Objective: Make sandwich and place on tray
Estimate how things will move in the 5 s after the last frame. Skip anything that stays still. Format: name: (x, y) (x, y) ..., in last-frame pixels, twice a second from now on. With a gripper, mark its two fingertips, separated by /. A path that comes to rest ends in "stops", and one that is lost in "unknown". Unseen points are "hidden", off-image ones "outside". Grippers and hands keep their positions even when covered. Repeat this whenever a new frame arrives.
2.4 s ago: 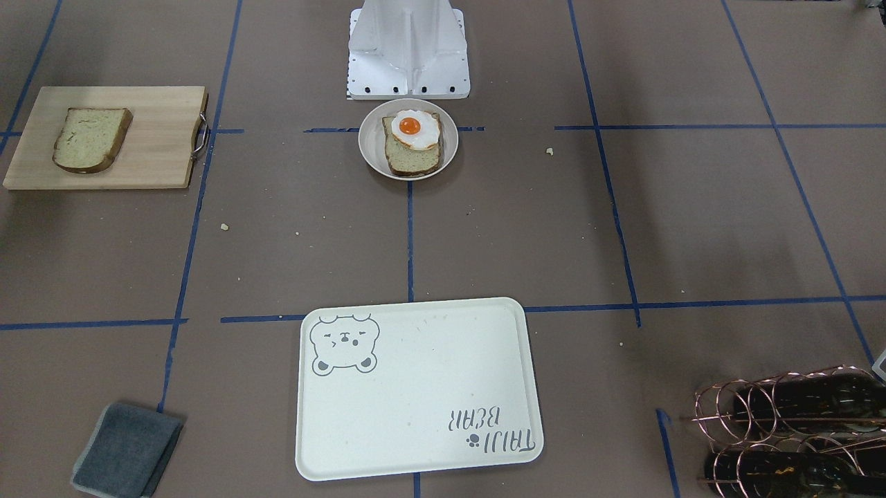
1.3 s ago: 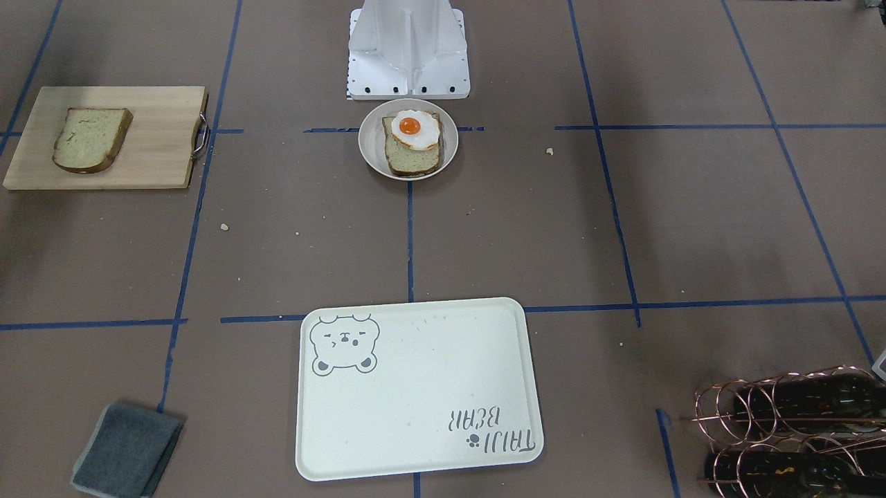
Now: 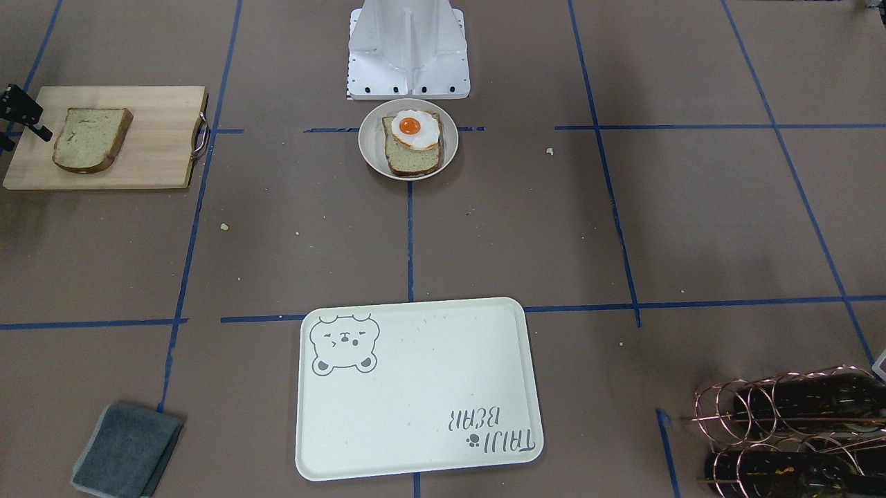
plain bread slice: (93, 138) (93, 138) (93, 138) (94, 138) (97, 136) (118, 127) (162, 112) (277, 129) (349, 134) (389, 131) (416, 129)
robot's right gripper: (50, 141)/(16, 150) (64, 140)/(34, 148) (73, 138)/(46, 147) (76, 138)/(59, 144) (71, 140)/(69, 141) (83, 128)/(81, 129) (134, 113)/(133, 114) (245, 133)/(244, 135) (361, 125)/(359, 126) (395, 123)/(393, 124) (393, 130)/(387, 134)

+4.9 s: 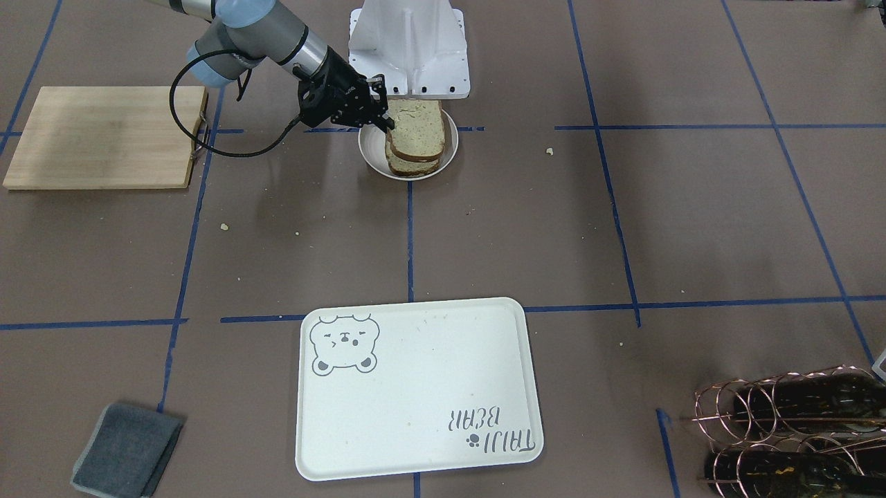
robot's left gripper: outside outside outside outside outside/(864, 146) (700, 164)/(654, 129) (559, 147)/(517, 129) (491, 146)/(461, 141) (469, 142)/(449, 139) (460, 139)/(445, 136) (452, 137)/(451, 137)
robot's right gripper: (392, 129)/(390, 131) (391, 129)/(363, 145) (339, 147)/(293, 161) (192, 191)/(134, 208) outside outside outside stops

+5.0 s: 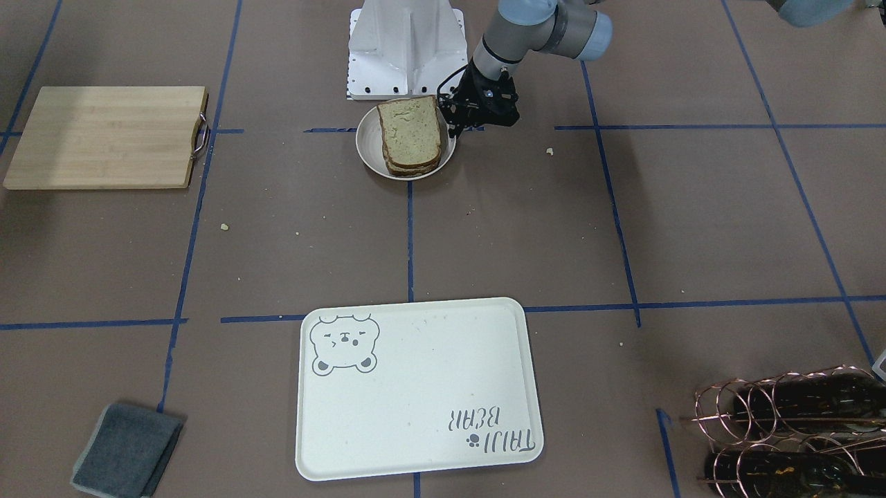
plain bread slice: (410, 131) (404, 168) (397, 205) (408, 307) (416, 363) (418, 370) stops
round white plate: (406, 140) (400, 177) (395, 214) (409, 314) (419, 367) (420, 371) stops
bread slice with fried egg: (410, 144) (404, 182) (399, 220) (413, 320) (421, 371) hidden hidden hidden hidden hidden hidden
robot's left gripper: (452, 137)/(451, 137) (449, 142)/(448, 142) (452, 209)/(451, 209) (473, 317)/(471, 317) (480, 363)/(478, 362) (488, 368)/(474, 367) (554, 341)/(499, 332) (673, 236)/(617, 220) (831, 187)/(775, 176) outside/(870, 137) outside

